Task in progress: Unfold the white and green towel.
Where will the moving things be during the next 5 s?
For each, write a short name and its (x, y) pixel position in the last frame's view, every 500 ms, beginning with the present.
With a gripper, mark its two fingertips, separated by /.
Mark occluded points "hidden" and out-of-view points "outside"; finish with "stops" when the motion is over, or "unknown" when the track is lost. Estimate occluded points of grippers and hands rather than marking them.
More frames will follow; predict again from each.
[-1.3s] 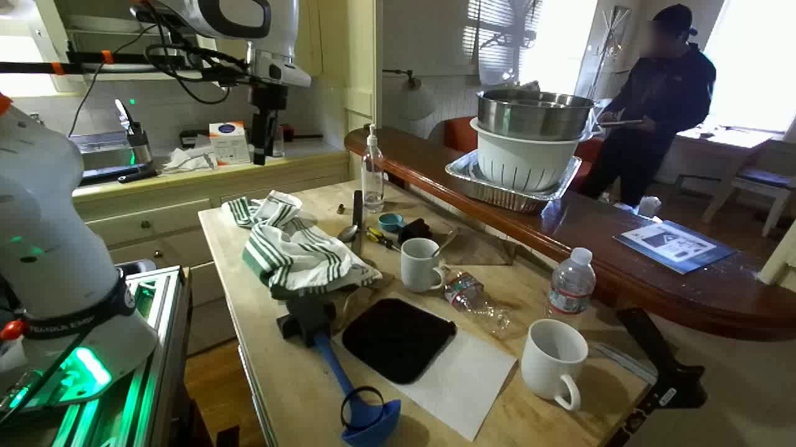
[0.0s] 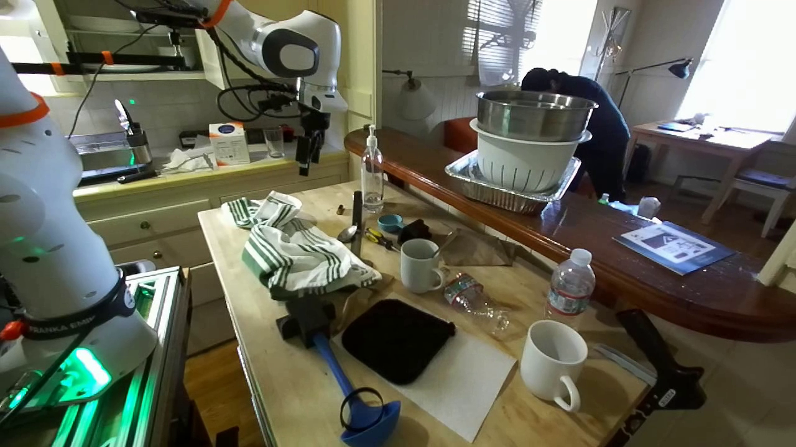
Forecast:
white and green striped towel: (297, 247) (297, 247) (297, 247) (297, 247) (297, 247) (297, 247) (298, 246) (299, 244) (306, 237) (326, 231) (328, 233)
gripper: (305, 175)/(315, 163) (307, 173)/(317, 161) (311, 179)/(318, 168) (307, 184)/(315, 175) (284, 184)/(298, 178) (288, 199)/(301, 196) (300, 207)/(305, 205) (310, 202)/(311, 202) (347, 182)/(347, 181) (365, 163)/(365, 162) (355, 169)/(355, 169)

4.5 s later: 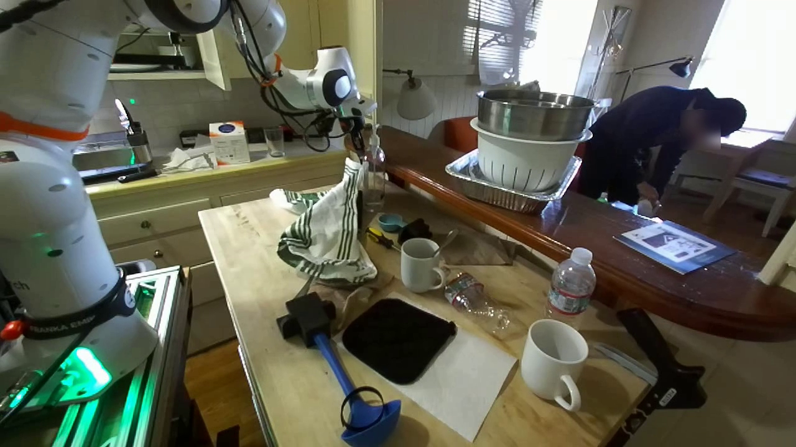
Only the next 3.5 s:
white and green striped towel: (327, 231) (328, 233) (326, 233) (317, 230) (292, 226) (290, 233) stops
gripper: (365, 163)/(365, 163) (354, 169)/(354, 169) (326, 165)/(326, 165) (273, 145)/(274, 145) (211, 129)/(212, 129) (205, 138)/(217, 133) (258, 150)/(268, 134) (306, 186)/(303, 166)

